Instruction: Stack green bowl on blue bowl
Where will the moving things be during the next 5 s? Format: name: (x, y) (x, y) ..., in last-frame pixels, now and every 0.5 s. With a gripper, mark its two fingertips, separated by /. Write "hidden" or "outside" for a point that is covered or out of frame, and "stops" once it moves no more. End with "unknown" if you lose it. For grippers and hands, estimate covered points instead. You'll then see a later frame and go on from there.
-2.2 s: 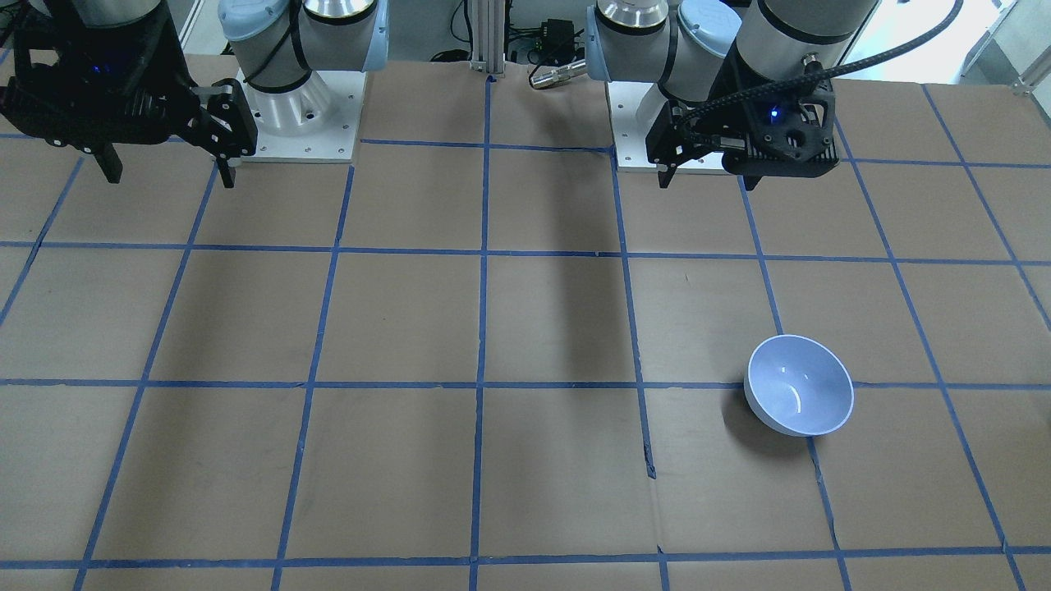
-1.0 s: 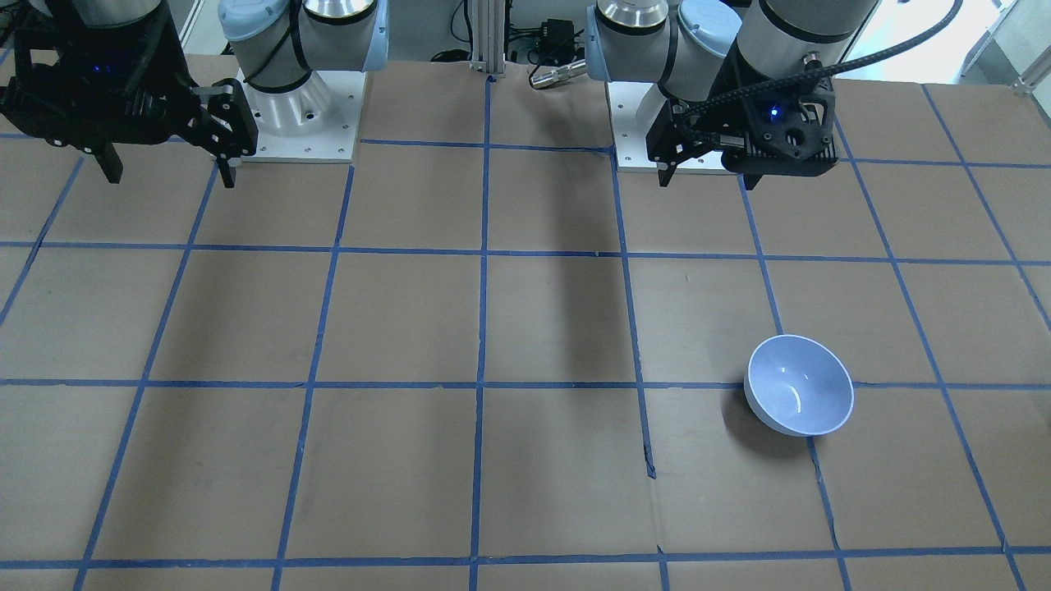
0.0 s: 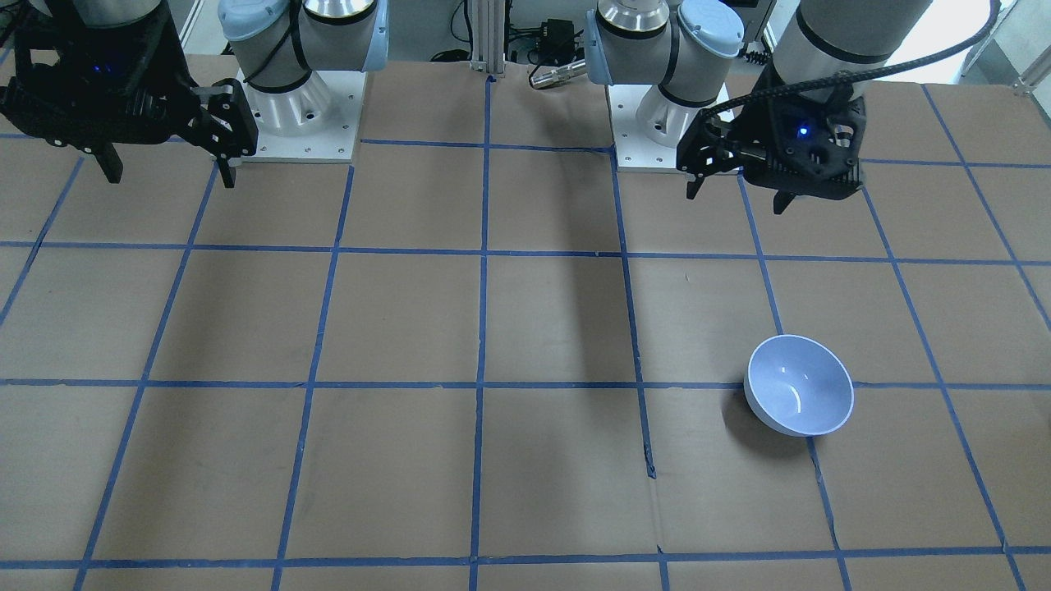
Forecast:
robot's left gripper: (770, 207)/(692, 194) (849, 227)/(771, 205) (937, 254)/(863, 219) (1013, 295)/(944, 251) outside/(1010, 280) outside outside outside outside outside outside

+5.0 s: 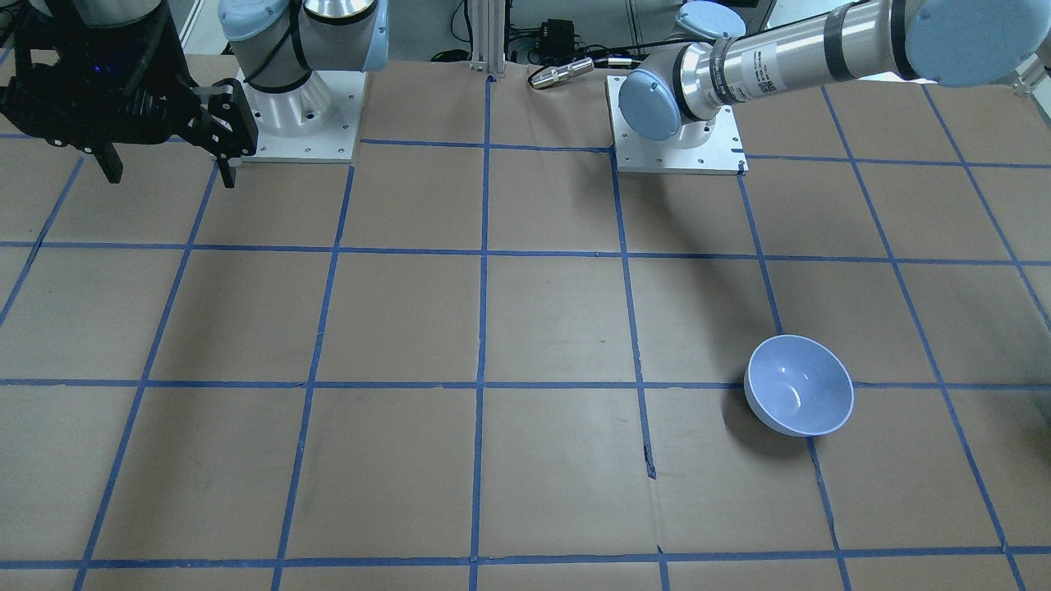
green bowl: hidden hidden hidden hidden hidden hidden hidden hidden (921, 366) (888, 366) (855, 366)
robot's left gripper: outside outside outside outside outside outside outside/(1049, 378) (968, 366)/(964, 364) (853, 335)/(849, 333) (800, 330)/(796, 329) (784, 346)/(780, 345)

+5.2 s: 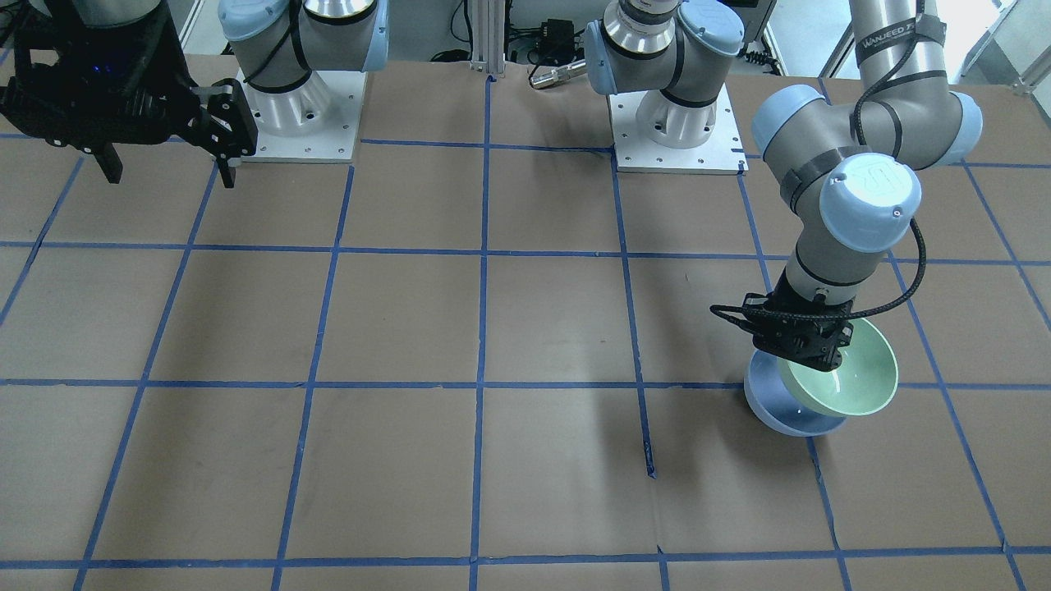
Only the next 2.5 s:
green bowl: (839, 366) (824, 363) (816, 369) (809, 377) stops
robot's left gripper: (779, 349)/(775, 347) (767, 346)/(764, 345) (778, 348)/(748, 339) (802, 335)/(735, 319) (780, 299)/(707, 291) (750, 258)/(674, 251)

